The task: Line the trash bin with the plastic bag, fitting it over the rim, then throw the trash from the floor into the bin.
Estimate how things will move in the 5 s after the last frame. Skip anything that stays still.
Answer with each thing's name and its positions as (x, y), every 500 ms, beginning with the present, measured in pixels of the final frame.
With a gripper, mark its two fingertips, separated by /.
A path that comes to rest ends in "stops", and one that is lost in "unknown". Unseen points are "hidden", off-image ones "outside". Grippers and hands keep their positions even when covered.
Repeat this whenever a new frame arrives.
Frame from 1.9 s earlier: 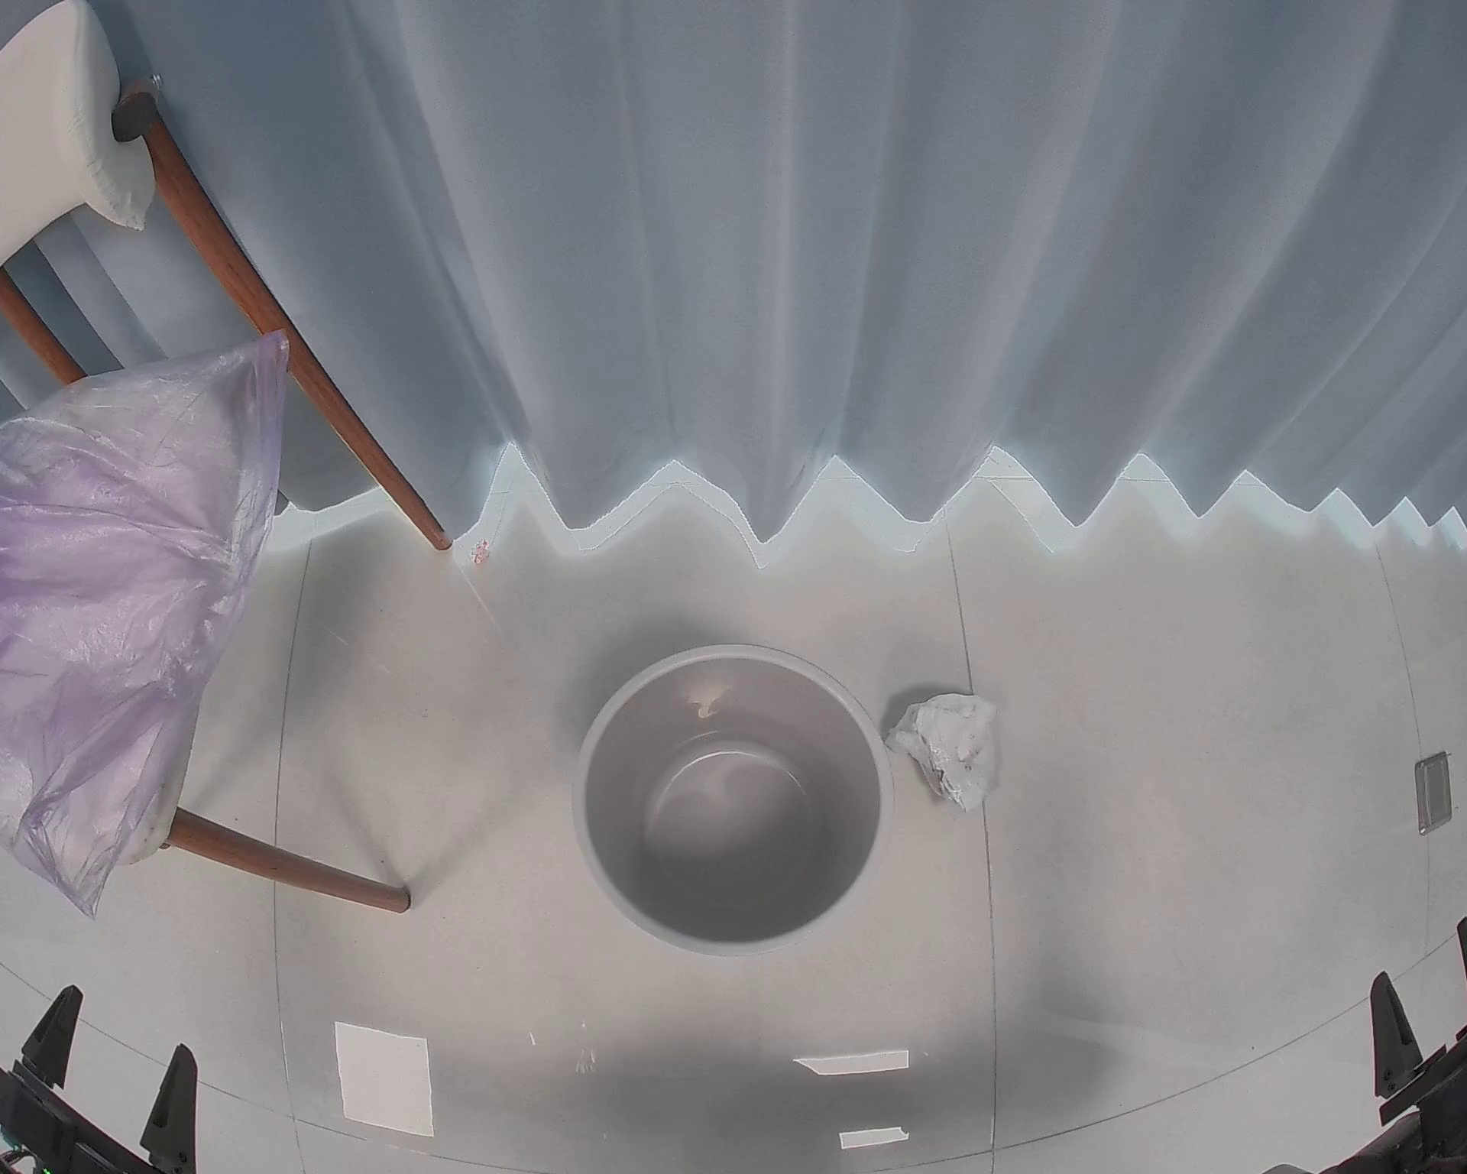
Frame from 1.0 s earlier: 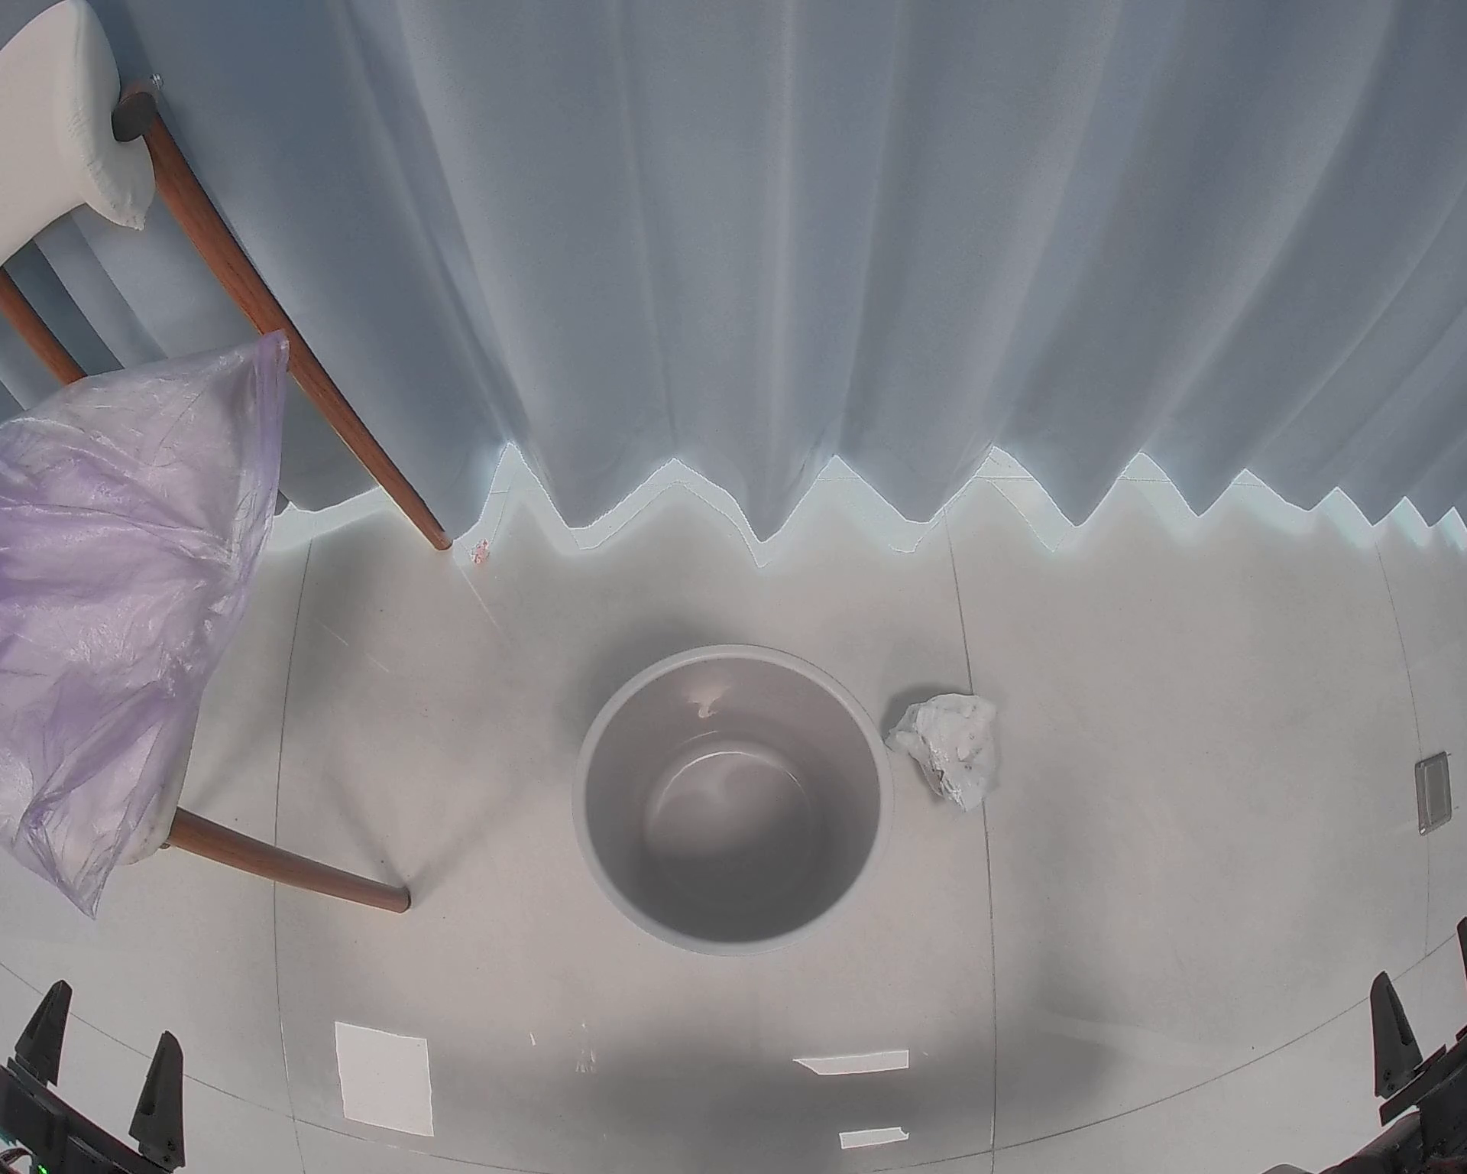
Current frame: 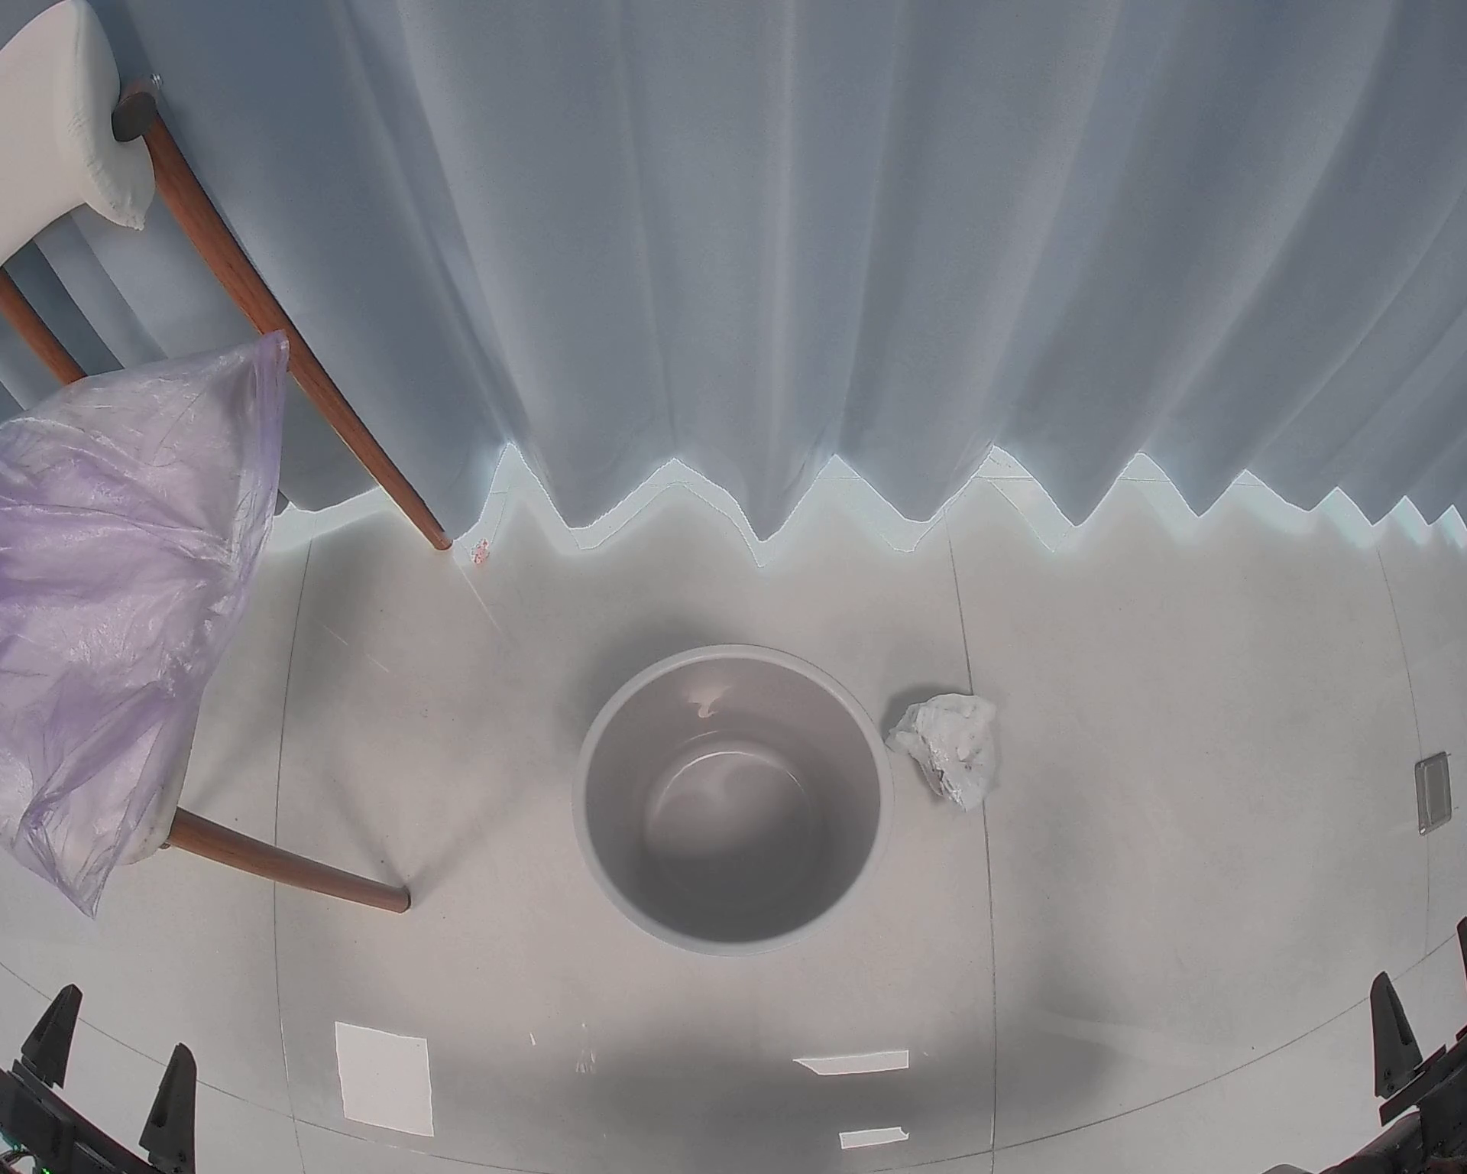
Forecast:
robot's left gripper: (77, 990)/(182, 1050) (73, 984)/(181, 1048) (65, 984)/(168, 1037) (67, 981)/(174, 1041) (69, 980)/(180, 1048) (51, 965)/(159, 1029) outside outside/(33, 871) outside/(57, 852) outside/(56, 864) (20, 640)/(111, 785)

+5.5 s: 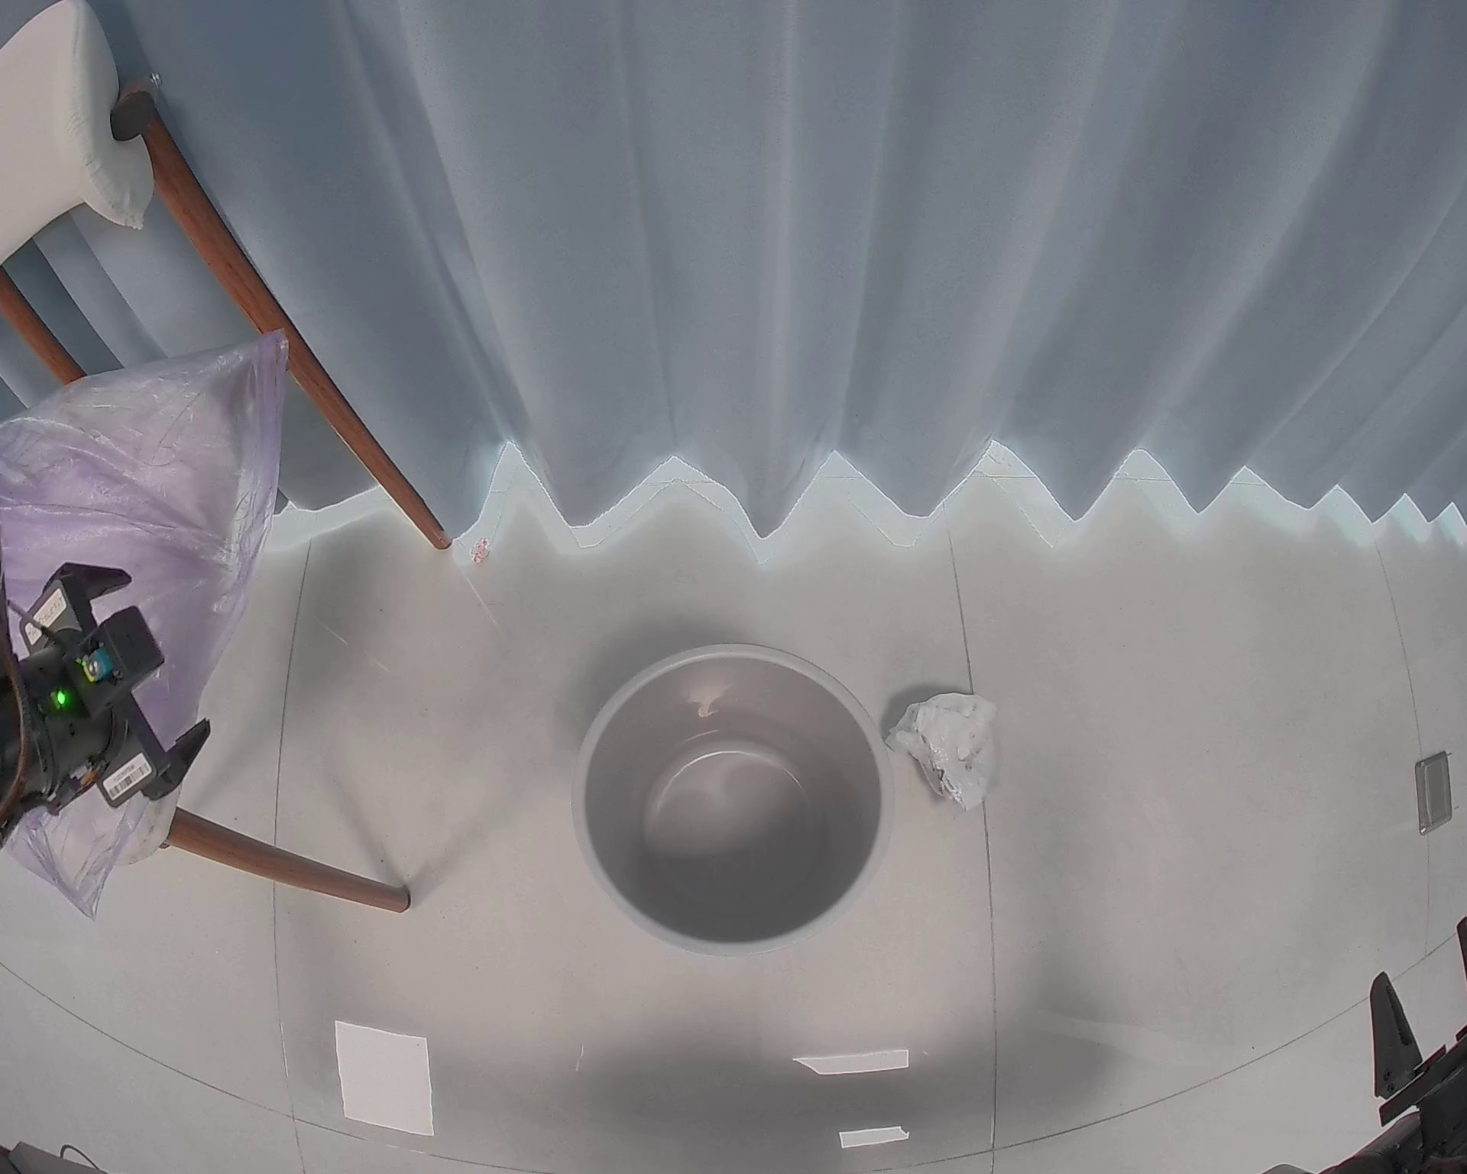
purple plastic bag: (119, 585) (119, 585) (128, 583) (129, 586) (143, 594) (151, 599) (178, 575) (367, 540) (535, 540) (646, 598) (701, 648)
robot's left gripper: (125, 583)/(198, 721) (152, 546)/(219, 669) (178, 587)/(199, 625) (177, 606)/(187, 619) (214, 617)/(222, 621) (188, 629)/(192, 629) (178, 481)/(179, 478) (378, 513)/(378, 511) (579, 464)/(582, 462) (623, 407)/(627, 405) (617, 464)/(621, 463)

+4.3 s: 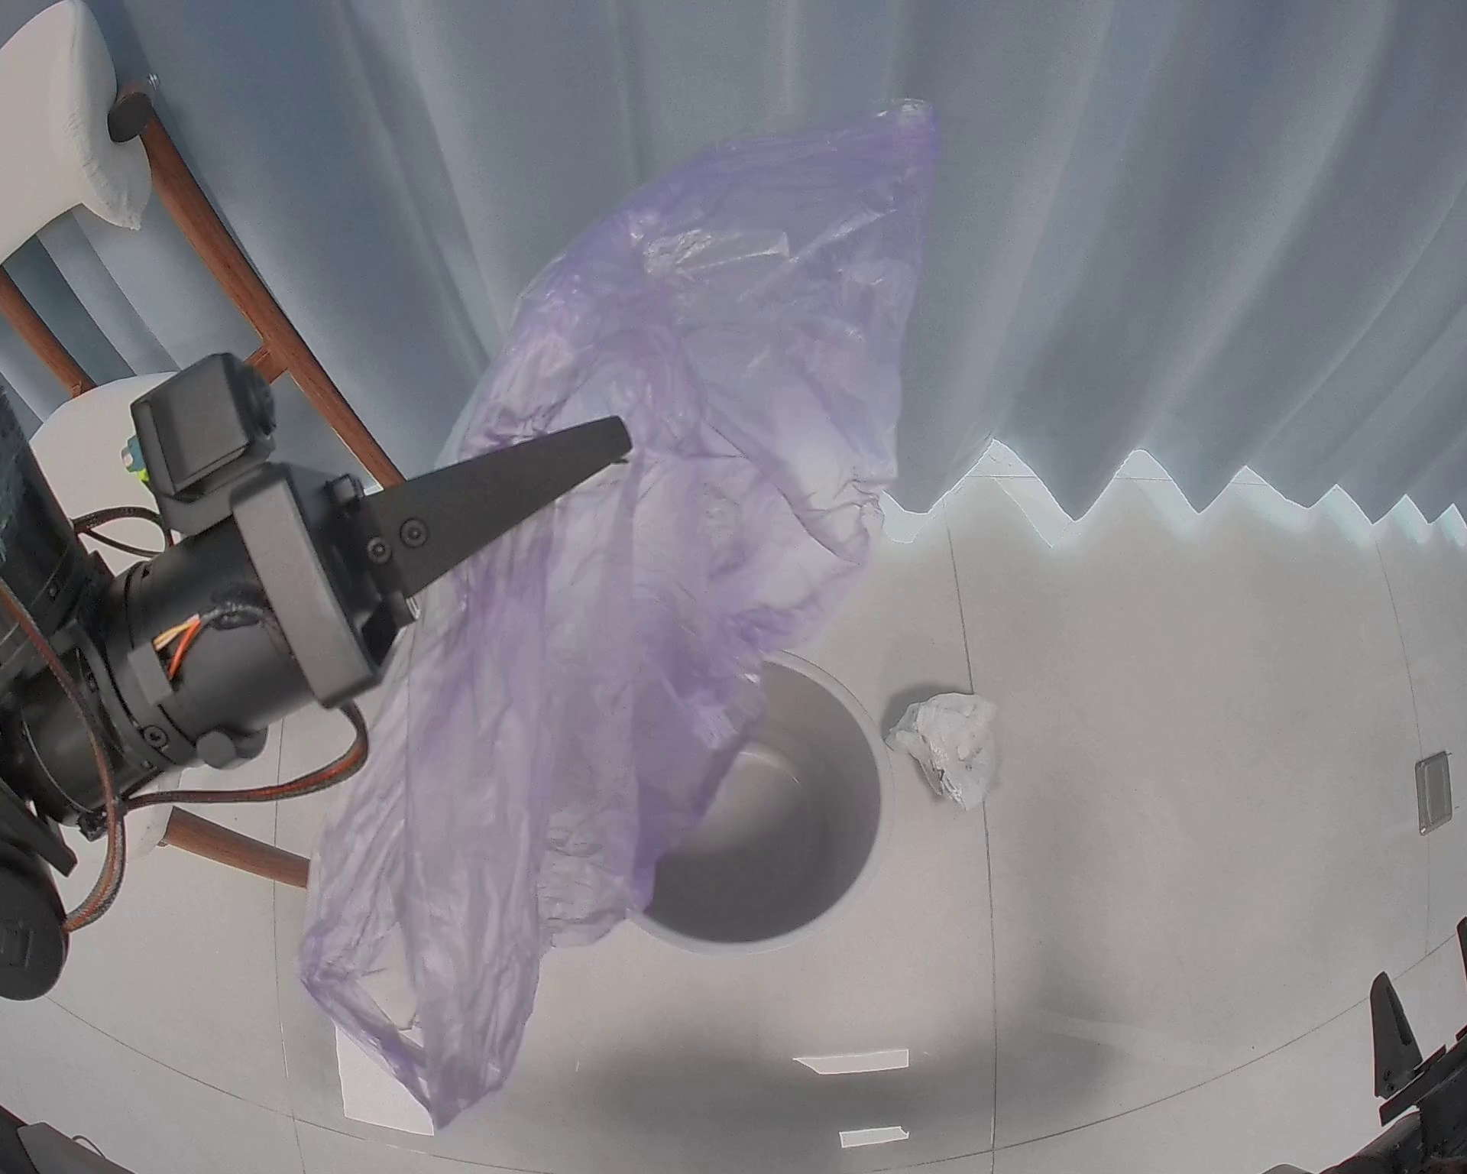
purple plastic bag: (614, 573) (695, 636) (672, 645) (646, 633) (676, 645) (713, 669) (724, 713) (727, 770) (744, 805) (745, 822) (748, 842)
robot's left gripper: (606, 429)/(609, 427) (648, 459)/(652, 459) (594, 479)/(598, 478) (610, 524)/(614, 523) (643, 580)/(647, 580) (651, 598)/(655, 598) (668, 663)/(672, 664) (683, 747)/(688, 748) (707, 814)/(712, 818) (694, 845)/(700, 848) (678, 844)/(685, 847)
robot's right gripper: (1383, 979)/(1461, 930) (1383, 979)/(1461, 930) (1383, 979)/(1461, 930) (1383, 979)/(1461, 930) (1383, 979)/(1461, 930) (1383, 979)/(1461, 930) (1383, 979)/(1461, 930) (1383, 979)/(1461, 930) (1383, 979)/(1461, 930) (1383, 980)/(1461, 930) (1423, 943)/outside

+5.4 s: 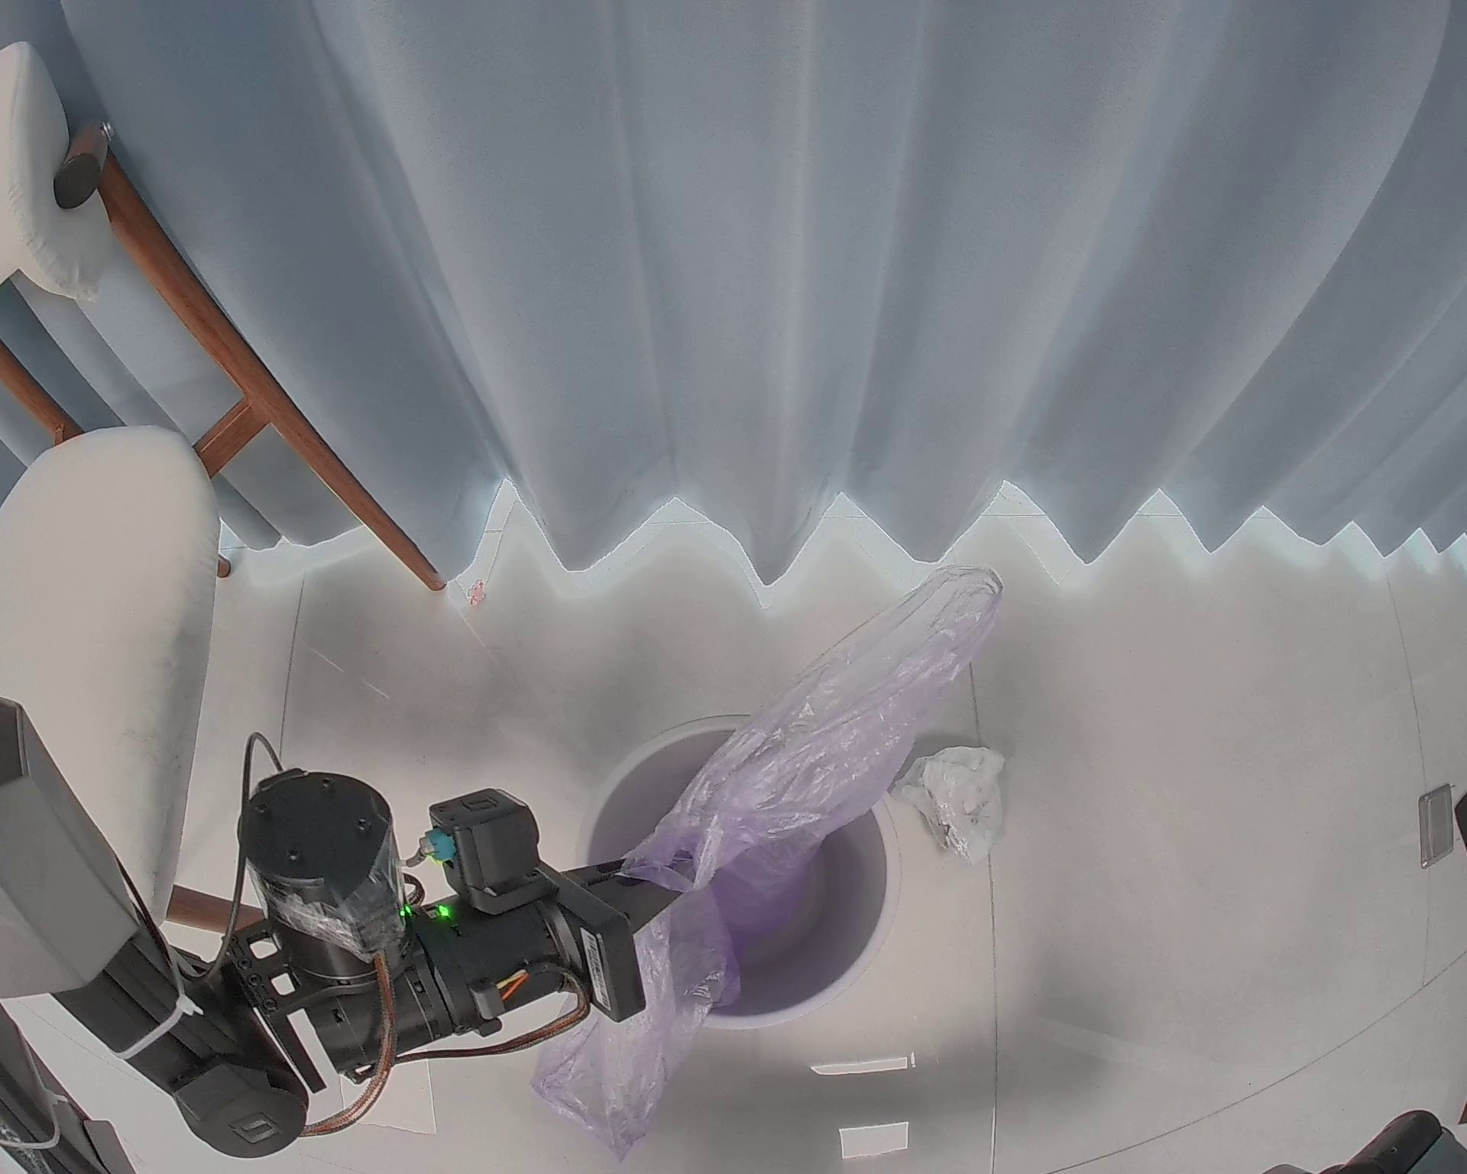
purple plastic bag: (759, 842) (789, 853) (794, 859) (796, 865) (798, 868) (799, 855) (803, 855) (805, 854) (807, 844) (809, 827) (801, 793)
robot's left gripper: (691, 854)/(698, 858) (716, 882)/(724, 886) (728, 904)/(736, 908) (717, 897)/(725, 901) (718, 896)/(726, 900) (721, 895)/(728, 900) (721, 896)/(729, 900) (717, 895)/(725, 899) (720, 888)/(728, 892) (673, 763)/(780, 804) (541, 710)/(674, 748)
robot's right gripper: (1464, 805)/outside (1229, 815)/(1260, 856) (1042, 778)/(1094, 817) (947, 719)/(1021, 769) (969, 760)/(988, 773) (949, 678)/(953, 682) (923, 710)/(987, 768) (902, 756)/(971, 808) (910, 798)/(916, 802) (949, 721)/(953, 725) (1043, 642)/(1045, 647)

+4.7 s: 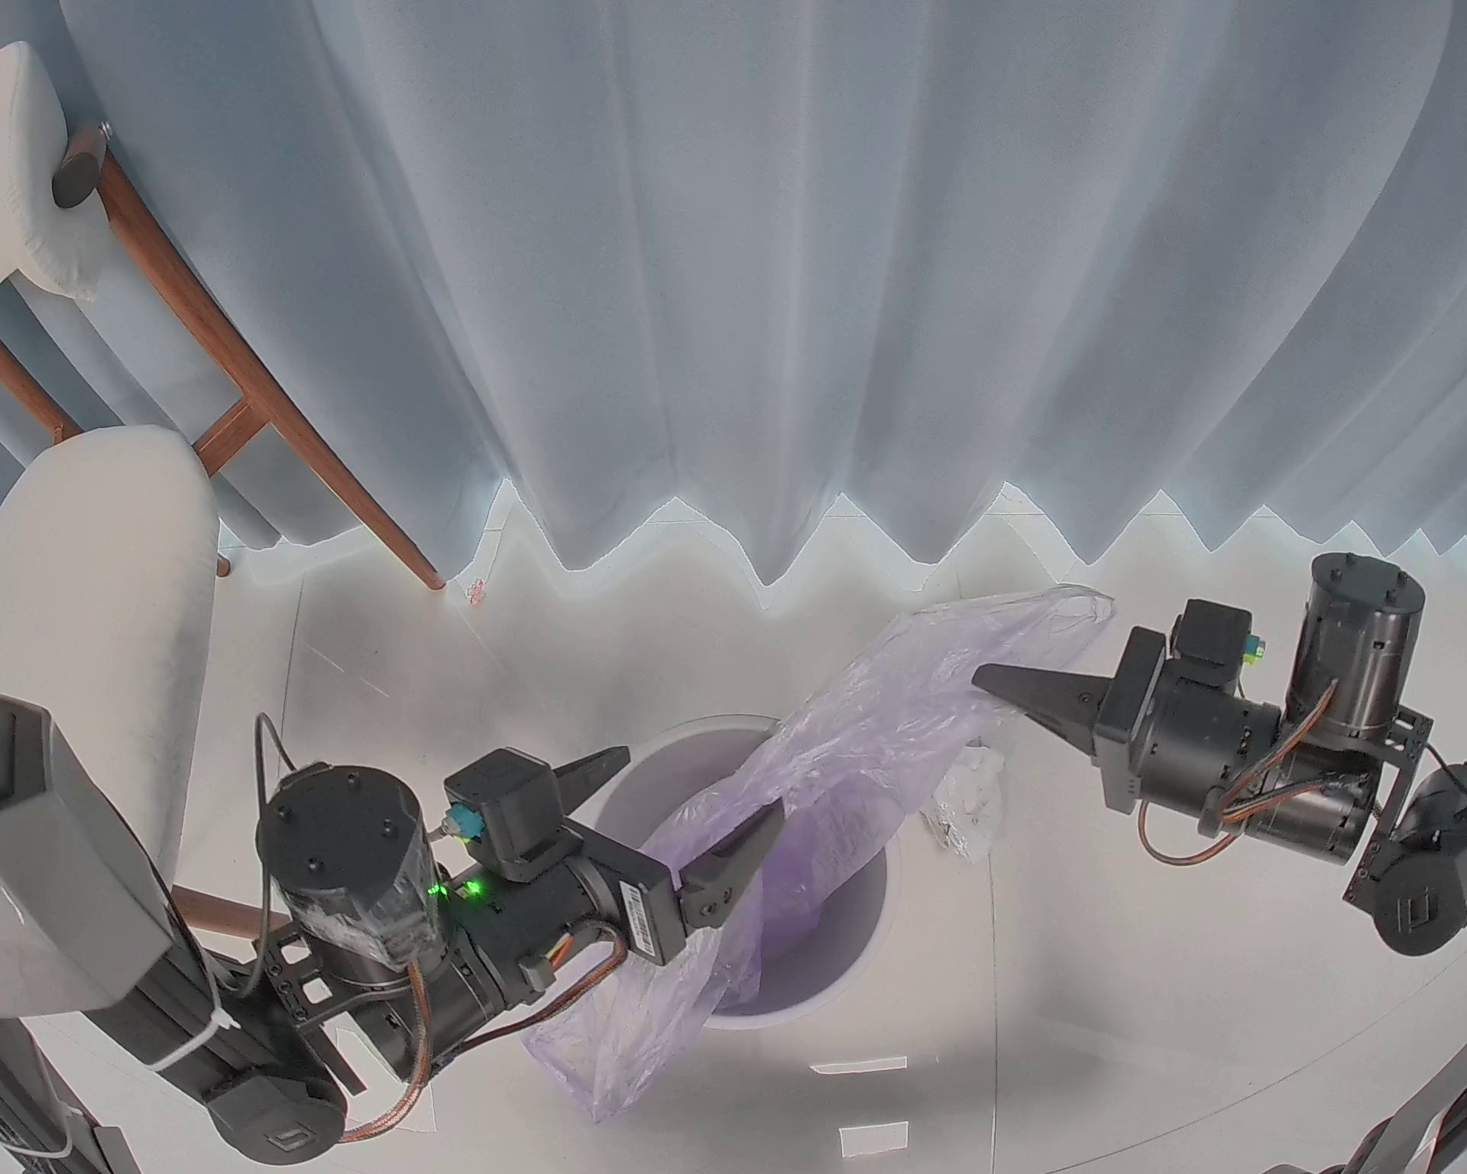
purple plastic bag: (807, 823) (798, 773) (791, 778) (790, 782) (793, 783) (791, 782) (780, 792) (770, 803) (762, 783) (741, 764) (739, 778)
robot's left gripper: (626, 753)/(772, 805) (553, 717)/(675, 765) (464, 687)/(549, 719) (462, 742)/(551, 780) (492, 818)/(577, 869) (553, 865)/(562, 869) (553, 831)/(558, 832) (653, 838)/(658, 839) (633, 812)/(637, 812) (567, 735)/(571, 733) (555, 773)/(559, 771)
robot's right gripper: (985, 683)/(988, 687) (1053, 636)/(1055, 641) (1053, 642)/(1055, 647) (1056, 642)/(1057, 647) (1057, 642)/(1058, 648) (1058, 652)/(1059, 657) (969, 731)/(972, 735) (829, 860)/(833, 862) (887, 738)/(891, 741) (924, 631)/(927, 634) (945, 665)/(948, 668)

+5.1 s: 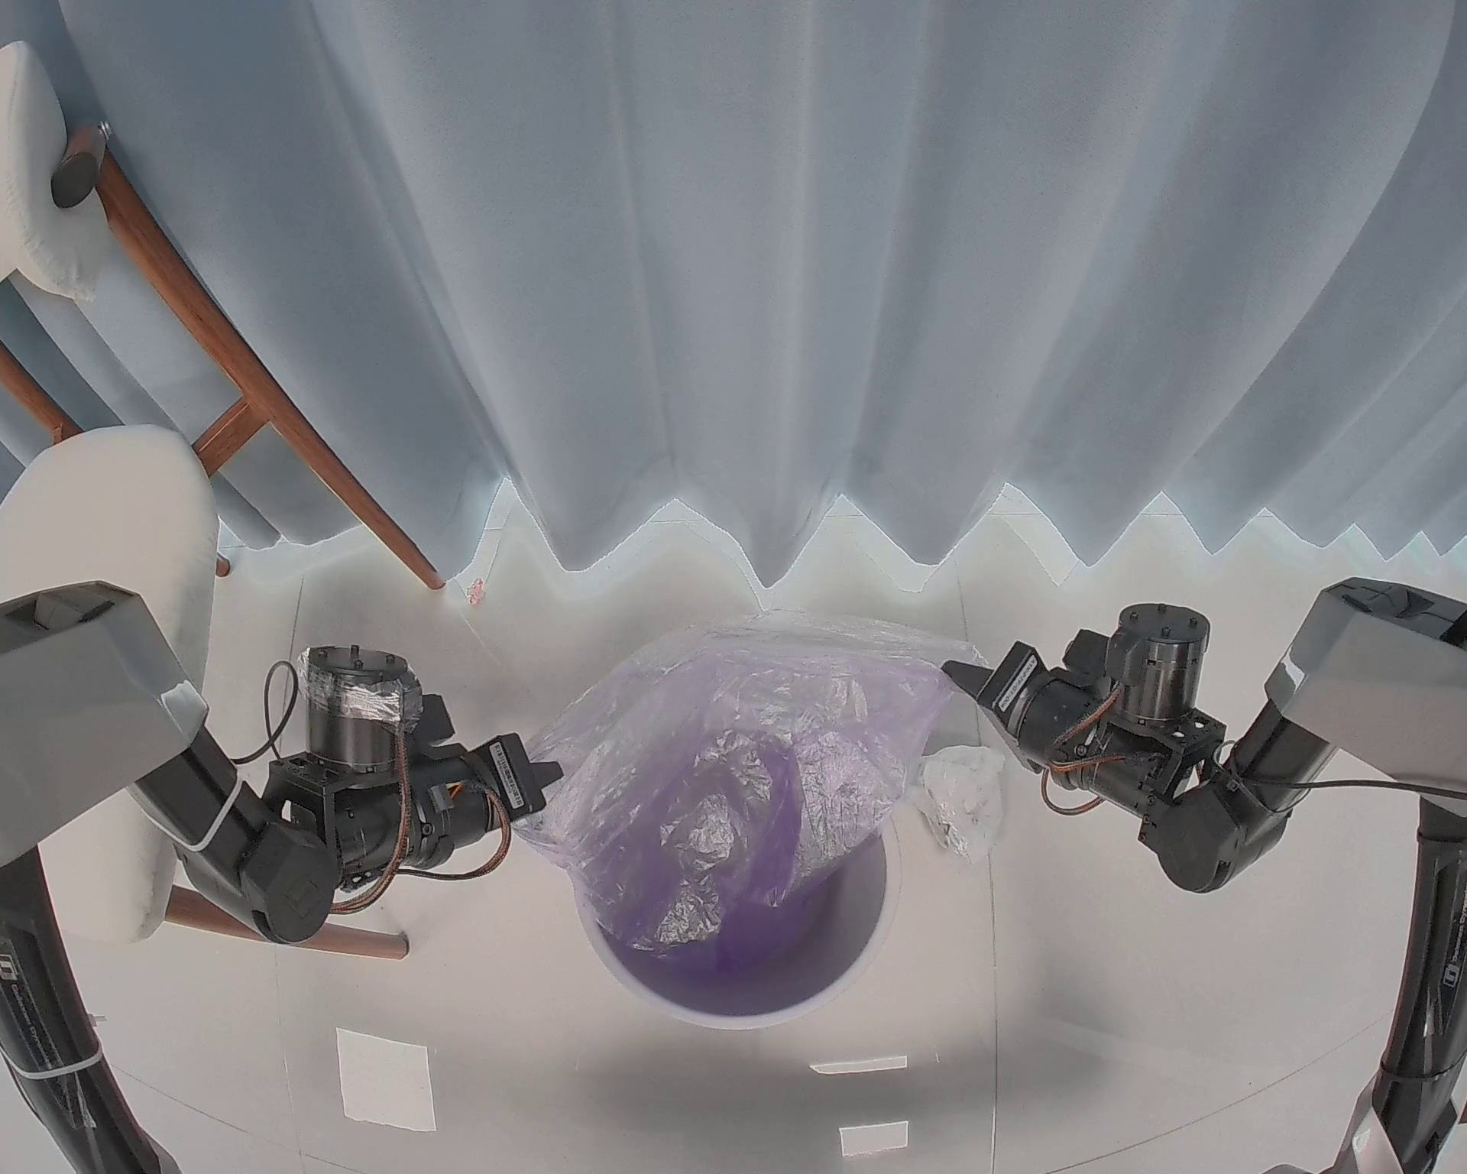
purple plastic bag: (740, 782) (733, 786) (725, 790) (730, 788) (754, 782) (756, 784) (751, 806) (745, 828) (722, 897) (727, 939) (720, 945)
robot's left gripper: (554, 772)/(558, 770) (555, 780)/(559, 779) (560, 784)/(565, 782) (556, 777)/(561, 776) (539, 816)/(544, 815) (527, 840)/(532, 840) (516, 856)/(521, 855) (492, 943)/(497, 943) (461, 1001)/(466, 1003) (466, 1038)/(471, 1039) (469, 973)/(475, 974)
robot's right gripper: (948, 673)/(951, 676) (887, 632)/(928, 719) (782, 619)/(839, 715) (782, 687)/(794, 703) (887, 827)/(891, 832) (941, 817)/(944, 821) (1012, 771)/(1015, 775) (990, 887)/(993, 890) (954, 988)/(958, 989) (967, 1018)/(972, 1017) (974, 983)/(979, 982)

